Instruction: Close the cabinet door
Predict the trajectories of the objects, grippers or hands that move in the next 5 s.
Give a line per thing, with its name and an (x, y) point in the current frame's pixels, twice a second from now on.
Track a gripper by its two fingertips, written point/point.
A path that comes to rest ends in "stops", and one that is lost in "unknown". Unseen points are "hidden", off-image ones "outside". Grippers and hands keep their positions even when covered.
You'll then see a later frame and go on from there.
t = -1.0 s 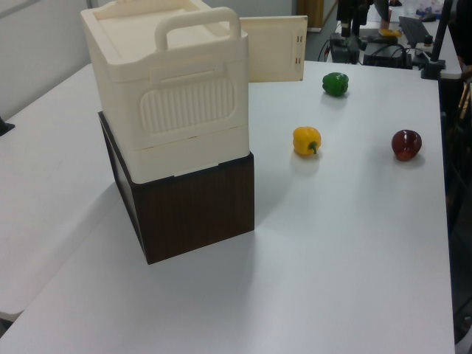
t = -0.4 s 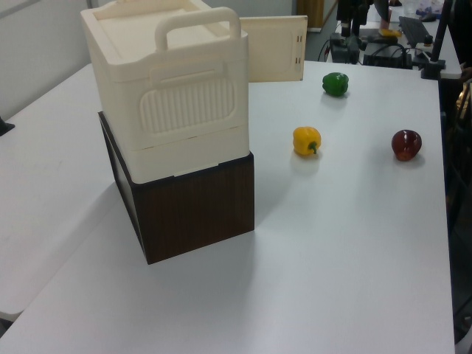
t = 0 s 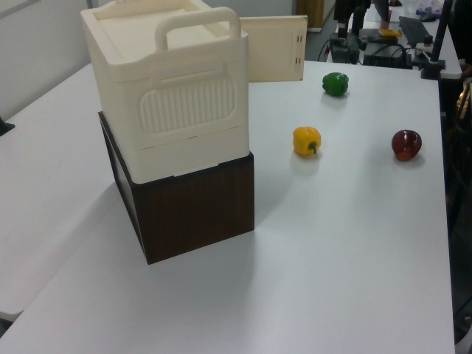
cream plastic cabinet door: (260, 50) (260, 50) (260, 50) (260, 50) (260, 50) (260, 50) (260, 55) (256, 61) (246, 68) (236, 72) hidden
gripper: (358, 30)/(343, 39) (354, 36)/(343, 43) (343, 45)/(342, 46) (330, 46)/(330, 46) (308, 38)/(308, 38) (291, 38)/(291, 39) (279, 49)/(279, 49) (270, 60)/(270, 60) (265, 70)/(265, 70) (243, 85)/(243, 85) (229, 97)/(229, 98)

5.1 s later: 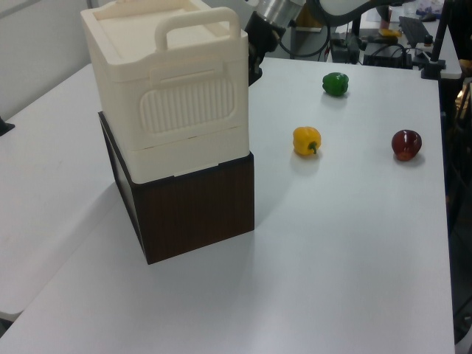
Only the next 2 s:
gripper: (229, 98)/(229, 98) (263, 103)/(263, 103) (311, 91)/(311, 92) (337, 60)/(328, 69) (351, 41)/(336, 53)

